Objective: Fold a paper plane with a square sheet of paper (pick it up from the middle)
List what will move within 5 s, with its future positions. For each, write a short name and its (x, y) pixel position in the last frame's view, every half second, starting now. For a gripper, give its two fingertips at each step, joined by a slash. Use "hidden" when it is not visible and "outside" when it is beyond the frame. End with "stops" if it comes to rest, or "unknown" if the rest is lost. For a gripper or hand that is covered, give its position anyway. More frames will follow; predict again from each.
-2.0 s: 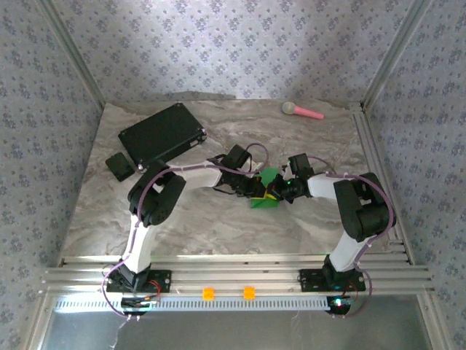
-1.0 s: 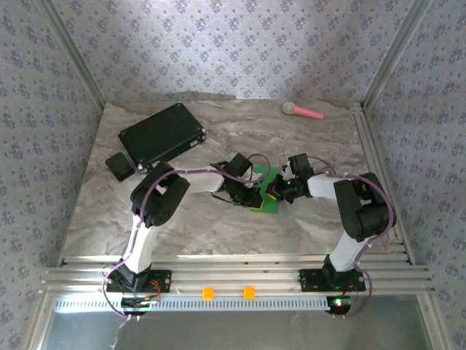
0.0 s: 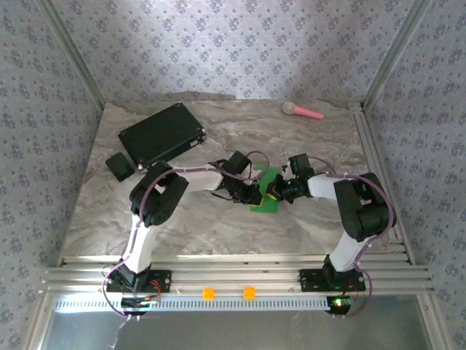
green paper sheet: (265, 190) (264, 190) (264, 191) (264, 191) (263, 195) (262, 200) (264, 200) (267, 200) (270, 200) (272, 200) (275, 201)
robot's left gripper: (260, 204)/(260, 204) (257, 211)/(258, 211) (254, 214)/(254, 214) (263, 196)/(264, 196) (260, 206)/(260, 206) (256, 212)/(256, 212) (257, 210)/(257, 210) (259, 211)/(259, 211) (262, 212)/(262, 212) (264, 213)/(264, 213) (271, 207)/(271, 207)
robot's right gripper: (267, 194)/(267, 194) (267, 194)/(267, 194) (267, 195)/(267, 195) (267, 195)/(267, 195) (267, 195)/(267, 195) (260, 202)/(261, 202) (276, 194)/(276, 194) (268, 203)/(268, 203) (282, 195)/(282, 195) (274, 203)/(274, 203) (276, 202)/(276, 202)

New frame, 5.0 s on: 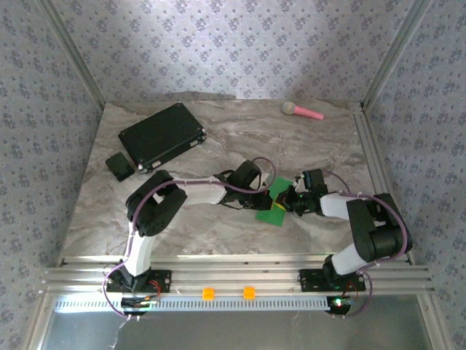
green paper sheet: (275, 201) (273, 199) (272, 198) (267, 196) stops
robot's left gripper: (271, 207)/(271, 207) (263, 214)/(263, 214) (258, 214)/(258, 214) (262, 201)/(262, 201) (264, 207)/(264, 207) (264, 207)/(264, 207) (264, 207)/(264, 207) (266, 208)/(266, 208) (266, 209)/(266, 209) (261, 215)/(261, 215) (256, 198)/(256, 198)
robot's right gripper: (276, 202)/(276, 202) (276, 202)/(276, 202) (272, 199)/(272, 199) (267, 198)/(268, 198) (270, 197)/(270, 197) (273, 199)/(274, 199) (275, 193)/(275, 193) (272, 197)/(273, 197) (273, 196)/(273, 197) (272, 196)/(272, 197) (274, 191)/(278, 194)

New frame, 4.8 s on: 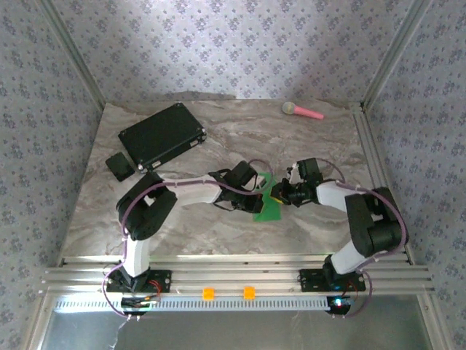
green paper sheet: (266, 198) (265, 197) (267, 199) (267, 199) (267, 199) (267, 198) (268, 198) (268, 197) (267, 187) (268, 186) (258, 190)
robot's left gripper: (260, 209)/(260, 209) (255, 198)/(255, 198) (256, 203)/(257, 203) (256, 203)/(257, 203) (257, 203)/(257, 203) (257, 203)/(257, 203) (257, 203)/(257, 203) (258, 203)/(258, 203) (238, 185)/(241, 185) (197, 183)/(200, 182) (189, 183)/(192, 181)
robot's right gripper: (270, 195)/(272, 196) (275, 203)/(281, 207) (271, 212)/(278, 216) (268, 207)/(278, 213) (271, 213)/(280, 220) (269, 198)/(277, 205) (271, 193)/(276, 197) (274, 194)/(274, 195) (268, 181)/(268, 181) (285, 179)/(285, 179) (238, 190)/(242, 188)

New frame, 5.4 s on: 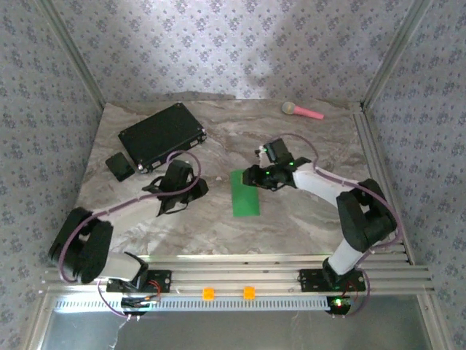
robot's left gripper: (201, 188)/(205, 187) (224, 192)/(229, 189) (227, 191)/(234, 188) (231, 193)/(237, 190) (234, 193)/(240, 190) (237, 195)/(241, 193) (235, 195)/(235, 195) stops
robot's right gripper: (244, 181)/(251, 183) (258, 189)/(258, 189) (255, 194)/(255, 194) (258, 194)/(258, 194) (258, 194)/(258, 194) (258, 194)/(258, 194) (255, 187)/(260, 190) (244, 213)/(252, 205) (237, 217)/(245, 204) (240, 210)/(246, 202) (242, 209)/(246, 204)

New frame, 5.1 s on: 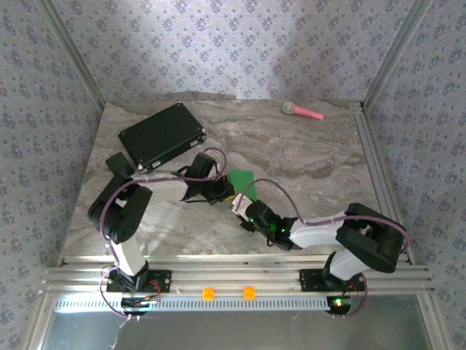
green paper sheet: (244, 192) (244, 192) (243, 193) (241, 195) (239, 198) stops
robot's left gripper: (235, 195)/(235, 195) (235, 195)/(235, 195) (234, 195)/(236, 194) (215, 184)/(222, 179) (234, 173)/(236, 173) (239, 188)/(240, 188) stops
robot's right gripper: (241, 209)/(245, 204) (240, 208)/(243, 205) (240, 208)/(241, 208) (240, 205)/(240, 205) (234, 212)/(234, 212) (235, 214)/(235, 214) (243, 206)/(243, 206) stops

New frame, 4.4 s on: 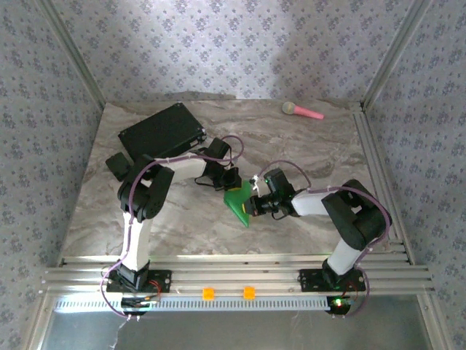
robot's left gripper: (239, 188)/(240, 188) (239, 188)/(240, 188) (239, 188)/(240, 188) (239, 188)/(240, 188) (235, 180)/(239, 178) (231, 195)/(231, 195) (235, 198)/(235, 198) (234, 203)/(234, 203) stops
robot's right gripper: (244, 208)/(244, 208) (244, 208)/(244, 208) (244, 207)/(244, 207) (244, 207)/(244, 207) (243, 207)/(243, 207) (243, 205)/(244, 205) (243, 205)/(244, 205) (244, 205)/(244, 205) (243, 205)/(244, 205) (243, 205)/(244, 205) (246, 200)/(252, 200)

